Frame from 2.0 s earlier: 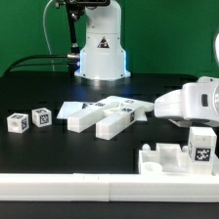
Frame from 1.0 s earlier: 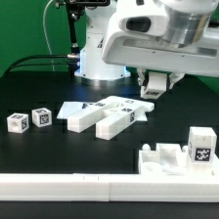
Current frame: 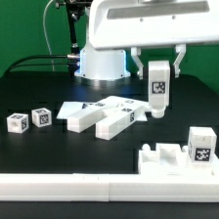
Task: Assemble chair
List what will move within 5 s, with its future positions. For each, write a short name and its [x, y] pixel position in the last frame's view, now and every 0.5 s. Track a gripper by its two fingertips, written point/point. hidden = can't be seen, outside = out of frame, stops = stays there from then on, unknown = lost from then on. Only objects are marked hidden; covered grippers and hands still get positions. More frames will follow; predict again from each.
white chair leg: [159, 88] [162, 106] [149, 120] [152, 132] [157, 140] [156, 142] stops
white chair leg: [202, 152] [202, 152] [202, 152] [202, 152] [202, 151] [202, 147] [202, 148] [202, 148] [202, 148] [202, 148] [201, 146]
white chair seat: [175, 165] [175, 165] [175, 165] [175, 165] [175, 164] [174, 161] stops
gripper: [149, 78]/[168, 77] [152, 95]/[172, 94] [137, 111]/[159, 112] [143, 125]/[165, 125] [146, 129]/[167, 129] [146, 134]/[167, 134] [147, 135]/[167, 135] [135, 136]/[180, 136] [135, 135]/[180, 135] [148, 134]/[167, 136] [151, 130]/[163, 136]

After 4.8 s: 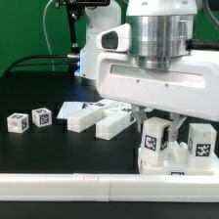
white chair leg: [156, 143] [155, 140] [155, 140] [155, 140] [152, 139] [153, 141] [154, 143] [154, 143] [153, 144] [152, 144] [151, 145]
white chair leg: [202, 147] [200, 144] [199, 143] [199, 143] [198, 142] [198, 143] [198, 143] [198, 143] [198, 144] [200, 145] [200, 146]
white chair seat: [174, 161] [172, 158] [172, 157] [172, 157] [171, 157] [170, 158] [170, 159] [170, 159] [170, 159] [171, 160] [172, 160]
gripper: [149, 134]/[166, 138] [152, 128]/[159, 136] [133, 130]/[170, 137] [129, 132]/[173, 134] [137, 133]/[162, 134] [143, 133]/[156, 138] [145, 132]/[150, 140] [139, 131]/[174, 139] [127, 136]/[172, 135] [139, 136]/[158, 137] [145, 135]/[156, 141]

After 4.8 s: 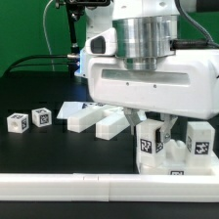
white chair leg: [151, 145] [152, 146] [153, 147] [155, 148] [155, 148] [154, 149] [155, 150] [156, 150] [157, 149] [156, 150] [155, 150]
white chair leg: [200, 145] [201, 146] [201, 147] [202, 149] [202, 149] [203, 150] stops
white chair seat: [172, 160] [173, 161] [173, 162] [173, 162] [173, 163] [173, 164] [175, 163] stops
gripper: [143, 137]/[159, 140] [149, 136]/[154, 143] [145, 134]/[160, 146] [134, 138]/[171, 146] [141, 139]/[177, 143] [152, 138]/[165, 144] [156, 138]/[159, 146] [141, 137]/[171, 150] [133, 140]/[177, 146] [138, 140]/[178, 142] [146, 142]/[164, 146]

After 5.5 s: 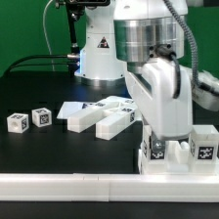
gripper: [151, 138]/[156, 147] [155, 138]/[157, 149] [160, 121]/[170, 138] [162, 121]/[174, 138] [148, 116]/[181, 124] [137, 118]/[180, 121] [124, 123]/[168, 120] [121, 130]/[164, 128] [118, 144]/[161, 145] [123, 160]/[166, 162] [132, 167]/[166, 168]

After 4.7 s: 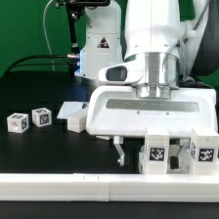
white chair leg: [157, 152] [157, 152] [150, 147] [144, 131] [145, 117] [150, 125] [148, 134] [139, 151] [143, 152] [146, 153] [142, 157]
white chair leg: [204, 152] [205, 153] [197, 150] [192, 134] [194, 116] [198, 123] [194, 132] [184, 154] [188, 154] [190, 154] [186, 160]
white chair seat: [176, 166] [177, 166] [168, 162] [163, 145] [165, 124] [167, 118] [164, 119] [159, 132] [162, 133] [165, 133] [164, 135]
gripper: [129, 166]/[171, 168] [138, 167]/[160, 168] [141, 168]/[143, 168] [121, 142]/[123, 142] [133, 127]/[135, 127] [134, 118]/[136, 118] [132, 119]/[134, 119] [129, 130]/[130, 130] [130, 134]/[132, 134] [134, 136]/[136, 136] [130, 140]/[138, 140]

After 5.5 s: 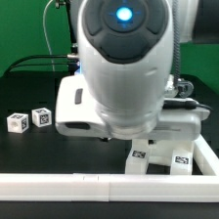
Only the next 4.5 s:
white chair leg: [138, 160] [138, 160] [138, 160] [138, 160] [138, 160] [138, 160] [138, 160] [138, 160] [140, 161] [142, 163]
white chair leg: [182, 165] [182, 165] [182, 165] [182, 165] [182, 165] [182, 165] [182, 165] [182, 165] [184, 166] [186, 166]
white chair backrest: [111, 115] [111, 115] [111, 115] [111, 115] [111, 115] [111, 115] [111, 115] [113, 115] [98, 122] [76, 131]
gripper: [109, 138]/[146, 140] [82, 126]/[125, 127] [72, 84]/[112, 84] [76, 86]/[114, 87] [87, 106]/[118, 109] [90, 107]/[120, 111] [102, 122]/[129, 128] [109, 125]/[125, 129] [86, 131]/[100, 133] [74, 144]/[88, 145]

